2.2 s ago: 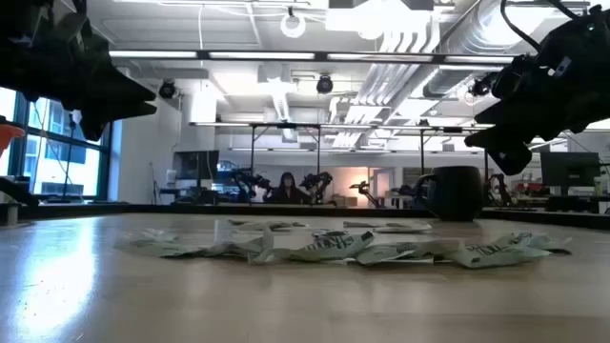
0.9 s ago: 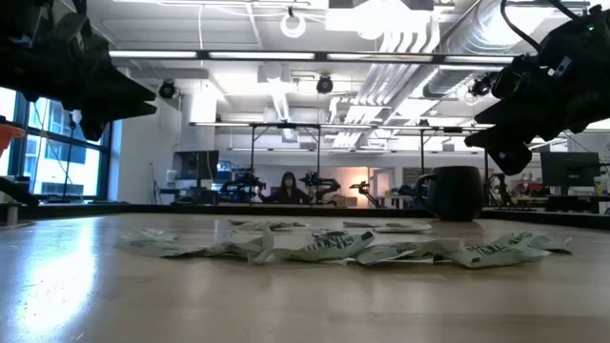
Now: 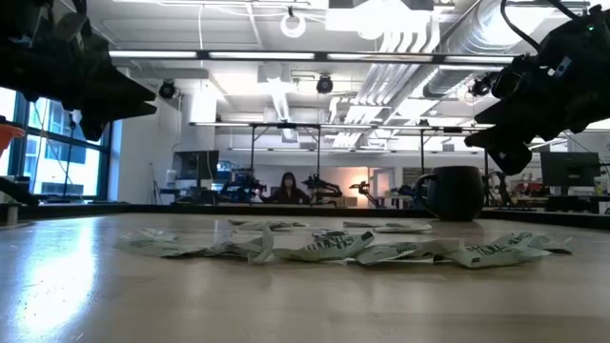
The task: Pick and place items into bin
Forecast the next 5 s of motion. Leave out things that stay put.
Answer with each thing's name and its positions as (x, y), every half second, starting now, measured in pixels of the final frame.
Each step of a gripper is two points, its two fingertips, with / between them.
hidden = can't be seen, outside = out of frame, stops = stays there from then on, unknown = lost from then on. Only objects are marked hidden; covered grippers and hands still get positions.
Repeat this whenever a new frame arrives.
white printed paper packet: (547, 245) (547, 245) (547, 245) (547, 245) (547, 245) (547, 245) (550, 245) (553, 245) (552, 244) (530, 237) (475, 208)
robot's right gripper: (475, 123)/(466, 142) (475, 123)/(466, 142) (475, 123)/(466, 142) (447, 103)/(446, 122) (451, 40)/(444, 65) (536, 120)/(521, 134) (604, 193)/(528, 193) outside/(526, 245) (579, 263)/(532, 254) (541, 256)/(540, 256) (471, 215)/(470, 215)

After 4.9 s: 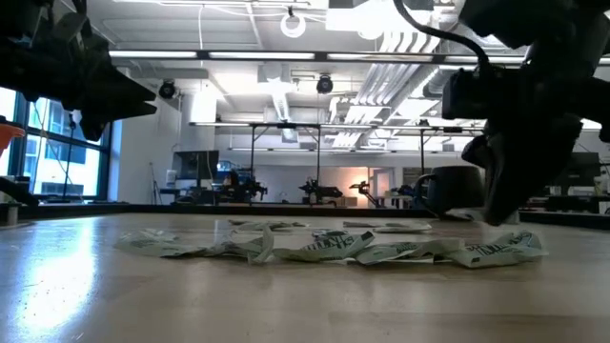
white printed paper packet: (482, 215) (435, 170) (349, 114) (272, 100) (237, 95) (235, 99) (234, 96) (233, 95) (232, 92) (229, 90) (224, 87)
robot's left gripper: (156, 111)/(156, 97) (156, 111)/(156, 97) (160, 85)/(158, 63) (147, 71)/(139, 46) (150, 97)/(145, 48) (180, 111)/(189, 70) (221, 104)/(234, 58) (221, 102)/(233, 59) (224, 93)/(230, 74) (227, 88)/(229, 82) (221, 85)/(222, 78)
robot's right gripper: (485, 224)/(484, 224) (429, 156)/(429, 156) (363, 116)/(363, 116) (263, 112)/(263, 112) (249, 104)/(249, 104) (240, 106)/(240, 106) (239, 101)/(239, 101) (239, 101)/(239, 101) (236, 98)/(236, 98) (232, 94)/(232, 94) (245, 86)/(261, 102)

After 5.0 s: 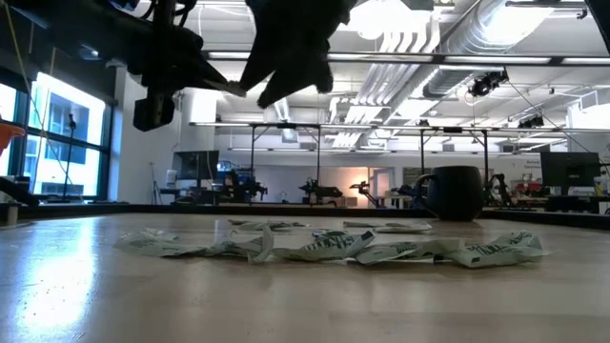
white printed paper packet: (224, 87) (145, 41) hidden hidden hidden hidden hidden hidden hidden hidden hidden
white printed paper packet: (154, 236) (154, 236) (154, 236) (154, 236) (154, 236) (154, 236) (149, 209) (141, 163) (136, 135) hidden hidden
robot's left gripper: (221, 85)/(222, 78) outside outside outside (155, 114)/(114, 101) (174, 196)/(119, 198) (184, 230)/(130, 236) (145, 229)/(140, 230) outside outside outside
robot's right gripper: (245, 86)/(261, 102) (318, 67)/(323, 76) (341, 91)/(339, 97) (362, 93)/(354, 96) (452, 78)/(438, 80) (509, 99)/(498, 97) (549, 141)/(537, 135) (553, 138)/(541, 133) (525, 130)/(515, 126) (507, 134)/(495, 131) (499, 133)/(490, 130)

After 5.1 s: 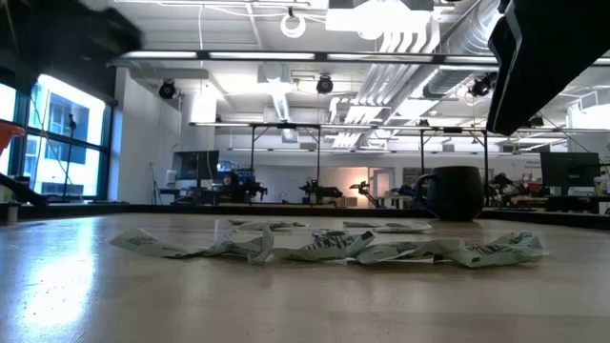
robot's left gripper: (50, 97)/outside (196, 165)/(145, 150) (196, 239)/(150, 244) (170, 242)/(165, 243) (110, 49)/(103, 45) outside outside (67, 96)/outside (242, 149)/(235, 144) (245, 205)/(238, 206) (254, 220)/(249, 224)
robot's right gripper: (499, 133)/(491, 130) (560, 127)/(548, 129) (582, 129)/(563, 128) (586, 129)/(566, 127) (548, 128)/(535, 123) (477, 138)/(465, 131) (500, 141)/(483, 137) (515, 138)/(504, 134) outside/(603, 128) (545, 142)/(549, 133) (548, 143)/(552, 134)

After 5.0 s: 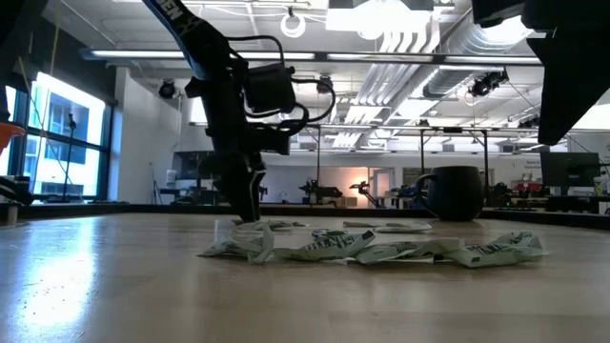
white printed paper packet: (240, 227) (224, 207) (187, 171) hidden hidden hidden hidden hidden hidden hidden hidden
white printed paper packet: (513, 242) (513, 242) (513, 242) (513, 242) (513, 242) (513, 242) (506, 242) (499, 243) (494, 242) (426, 201) (348, 133)
robot's left gripper: (255, 219)/(250, 222) (242, 222)/(241, 222) (139, 104)/(134, 101) outside outside (124, 66)/(103, 39) (118, 62)/(99, 41) (119, 66)/(101, 48) (116, 69)/(98, 52) (150, 62)/(133, 48) (255, 81)/(242, 79)
robot's right gripper: (547, 143)/(552, 134) (548, 141)/(551, 131) (570, 132)/(565, 123) (576, 124)/(561, 118) (592, 121)/(574, 116) (547, 217)/(510, 199) (527, 251)/(481, 235) (515, 254)/(481, 245) (509, 266)/(491, 261) (427, 226)/(427, 226) (319, 114)/(319, 114)

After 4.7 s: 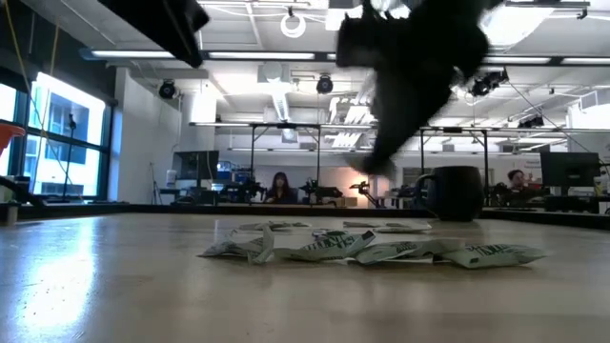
white printed paper packet: (368, 165) (331, 106) (338, 95) (359, 83) (357, 53) (357, 50) (356, 50) (357, 50) (339, 67) (254, 59) hidden
robot's left gripper: (205, 68)/(191, 59) (276, 83)/(264, 87) (282, 74)/(273, 87) (302, 37)/(294, 48) (332, 36)/(319, 58) (341, 34)/(332, 51) (346, 42)/(341, 51) (346, 45)/(345, 48) (342, 52)/(340, 55) (249, 51)/(247, 51) outside
robot's right gripper: (360, 168)/(360, 168) (329, 115)/(329, 115) (339, 106)/(339, 106) (358, 91)/(358, 91) (356, 64)/(356, 64) (356, 59)/(356, 60) (353, 58)/(353, 59) (352, 59)/(351, 62) (354, 47)/(351, 75) (405, 38)/(398, 67) (410, 32)/(405, 61)

